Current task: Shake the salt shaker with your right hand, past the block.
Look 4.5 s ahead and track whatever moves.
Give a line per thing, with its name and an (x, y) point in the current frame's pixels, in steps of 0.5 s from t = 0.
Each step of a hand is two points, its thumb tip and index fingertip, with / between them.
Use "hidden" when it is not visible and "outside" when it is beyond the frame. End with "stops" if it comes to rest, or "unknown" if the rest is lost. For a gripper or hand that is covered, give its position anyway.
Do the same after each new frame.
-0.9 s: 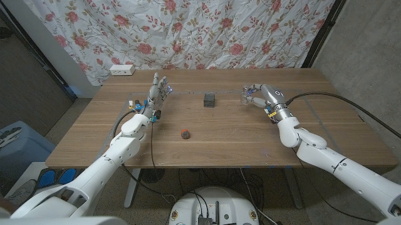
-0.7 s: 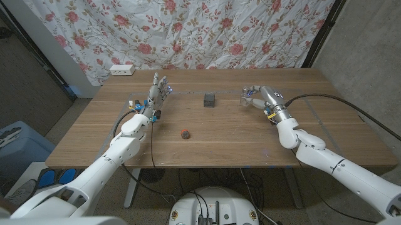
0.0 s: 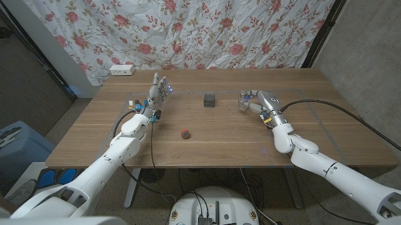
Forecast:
right robot hand: (243, 104)/(243, 96) (242, 107)/(242, 98) (240, 109)/(241, 101) (239, 110)/(241, 101) (237, 111)/(240, 101) (236, 111)/(239, 101) (234, 107)/(241, 96) (234, 101)/(242, 92) (236, 94)/(243, 89) (239, 90)/(244, 87)

